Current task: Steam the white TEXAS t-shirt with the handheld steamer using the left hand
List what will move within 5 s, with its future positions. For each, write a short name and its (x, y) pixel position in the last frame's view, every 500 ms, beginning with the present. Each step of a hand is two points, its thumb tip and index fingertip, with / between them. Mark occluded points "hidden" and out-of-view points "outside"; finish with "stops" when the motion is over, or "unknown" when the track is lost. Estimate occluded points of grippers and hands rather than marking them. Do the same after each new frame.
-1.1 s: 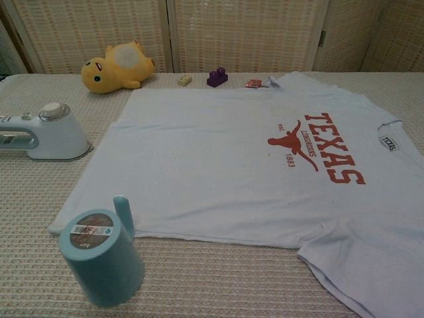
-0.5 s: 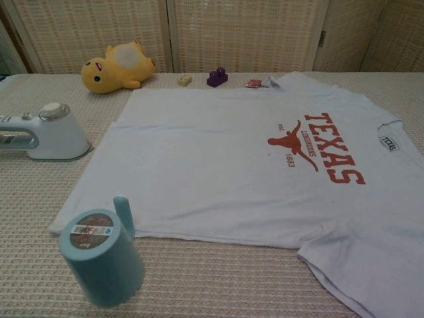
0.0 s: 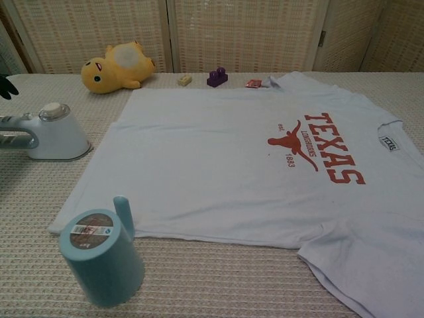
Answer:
white handheld steamer: (45, 133) (45, 133) (45, 133) (47, 133) (57, 109) (120, 121) (124, 129) (106, 119) (129, 114) (140, 112) (117, 99)
left robot hand: (0, 126)/(19, 94) (27, 138)/(37, 110) (30, 139)/(29, 119) (33, 138)/(33, 118) (41, 115)/(41, 89) (106, 125)/(109, 100) (112, 132)/(115, 109) (94, 124)/(95, 99) (119, 116)/(119, 92) (130, 113)/(130, 92) (106, 103)/(103, 81)
right robot hand: outside outside outside outside (423, 213)/(383, 179) (417, 239)/(353, 213) (416, 241)/(352, 218) (417, 239)/(353, 217) (419, 238)/(356, 215) stops

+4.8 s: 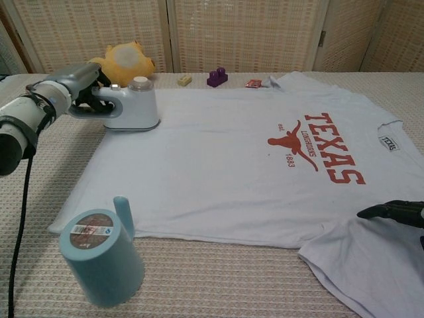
white handheld steamer: (123, 106) (107, 89) (166, 133) (152, 149) (115, 144) (134, 141) (134, 140) (88, 131) (42, 125) (28, 131) (32, 136)
left robot hand: (113, 108)/(110, 87) (97, 95)/(91, 72) (154, 135)/(155, 111) (140, 152)/(144, 126) (101, 147)/(104, 119) (121, 143)/(123, 117) (121, 142)/(124, 118) (74, 134)/(75, 109) (28, 129)/(24, 103) (14, 141)/(14, 97) (17, 153)/(24, 92)
right robot hand: (421, 238)/(356, 215) (423, 235)/(358, 211) (423, 235)/(365, 211) (423, 237)/(365, 212) (423, 235)/(365, 210) (423, 233)/(368, 207) (423, 232)/(368, 207) (423, 226)/(369, 198) (423, 197)/(399, 162) outside outside

